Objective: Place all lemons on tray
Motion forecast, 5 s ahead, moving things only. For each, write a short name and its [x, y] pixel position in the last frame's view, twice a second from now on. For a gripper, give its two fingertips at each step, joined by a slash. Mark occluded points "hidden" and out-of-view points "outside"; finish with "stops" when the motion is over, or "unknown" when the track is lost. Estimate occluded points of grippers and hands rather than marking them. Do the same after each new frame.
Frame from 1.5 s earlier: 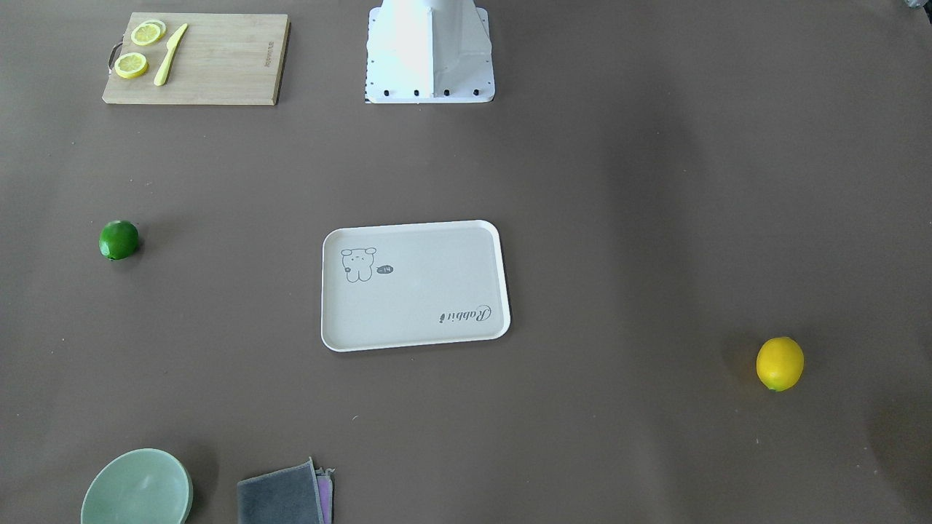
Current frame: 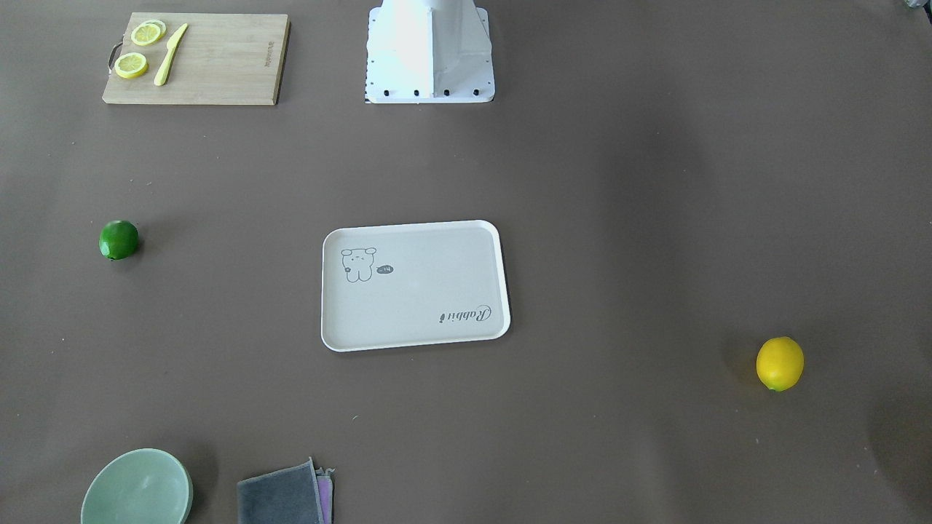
green lime: [119, 240] [119, 240] [119, 240] [119, 240] [119, 240] [119, 240] [149, 240] [191, 239] [234, 239] [291, 235] [345, 232]
robot's left gripper: outside outside/[911, 190] [927, 248]/[869, 235] [885, 286]/[828, 271] [854, 303]/[798, 288] [850, 307]/[794, 292] [855, 311]/[798, 297] [860, 318]/[804, 305] [834, 336]/[779, 320] [823, 355]/[768, 338] [806, 361]/[757, 345]
robot's right gripper: outside outside outside [63, 209]/[7, 218] [106, 232]/[52, 242] [131, 230]/[81, 241] [138, 236]/[96, 246] [159, 229]/[131, 238] [251, 233]/[222, 241] [329, 222]/[299, 229] [369, 225]/[339, 231]

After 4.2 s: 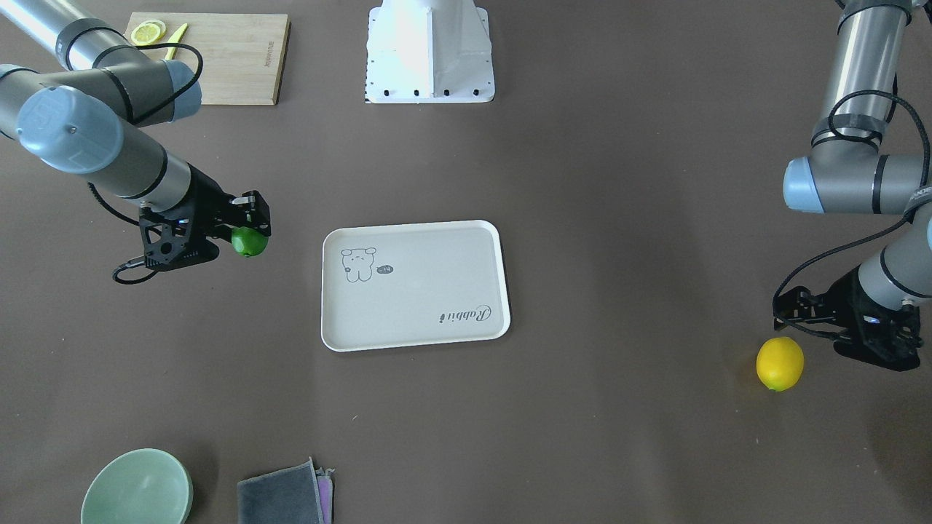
green lime: [249, 239] [315, 232] [351, 236] [361, 252] [363, 268] stops
yellow lemon: [779, 364] [779, 364] [770, 367] [714, 353] [624, 323] [550, 299] [476, 275] [477, 274] [488, 275] stops
robot's left gripper: [829, 345]/[774, 328] [819, 358]/[765, 341] [799, 362]/[754, 348] [754, 356]/[716, 347] [615, 298]/[581, 293] [508, 262]/[474, 258] [486, 262]/[451, 258] [548, 266]/[498, 260] [745, 263]/[690, 250] [910, 236]/[850, 223] outside/[887, 202]
robot's right gripper: [285, 229]/[255, 237] [347, 221]/[318, 228] [376, 228]/[347, 235] [379, 245]/[349, 251] [386, 253]/[335, 260] [355, 267]/[300, 274] [283, 277]/[227, 286] [217, 290]/[159, 300] [99, 298]/[37, 310] outside outside

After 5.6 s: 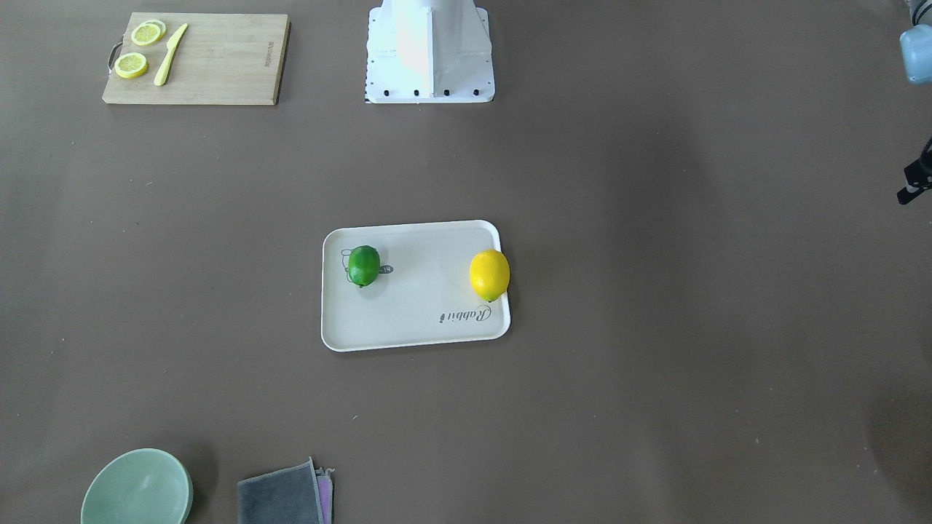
robot's left gripper: outside/[901, 201] outside/[903, 202] outside/[904, 203] outside/[905, 203] outside/[905, 204] outside/[911, 206] outside/[910, 206] outside/[913, 206] outside/[920, 204] stops

